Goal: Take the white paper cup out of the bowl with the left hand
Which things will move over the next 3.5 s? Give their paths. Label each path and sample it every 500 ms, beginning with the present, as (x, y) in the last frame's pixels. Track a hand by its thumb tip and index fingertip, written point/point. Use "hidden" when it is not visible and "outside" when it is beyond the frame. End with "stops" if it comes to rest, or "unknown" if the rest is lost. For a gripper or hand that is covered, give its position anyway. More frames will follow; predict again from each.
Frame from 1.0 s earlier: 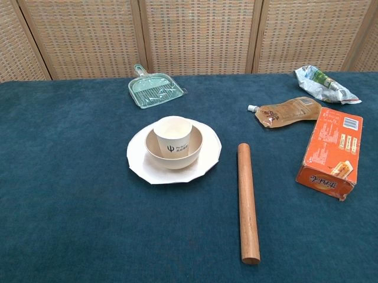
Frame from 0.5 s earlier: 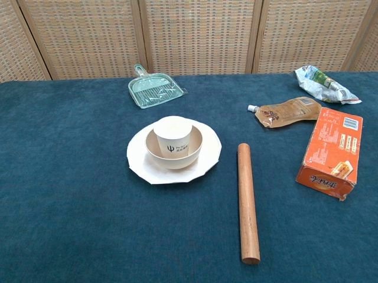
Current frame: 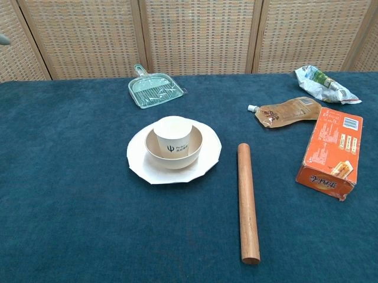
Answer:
white paper cup: (174, 140) (174, 140) (174, 140) (172, 140) (156, 103) (116, 100) (93, 124) (92, 135)
left robot hand: (0, 97)/(10, 43) (94, 114)/(126, 71) (152, 141)/(183, 106) (165, 147)/(186, 122) (150, 108)/(168, 84) (110, 104)/(127, 83) (83, 131)/(103, 106) (70, 132)/(97, 87)

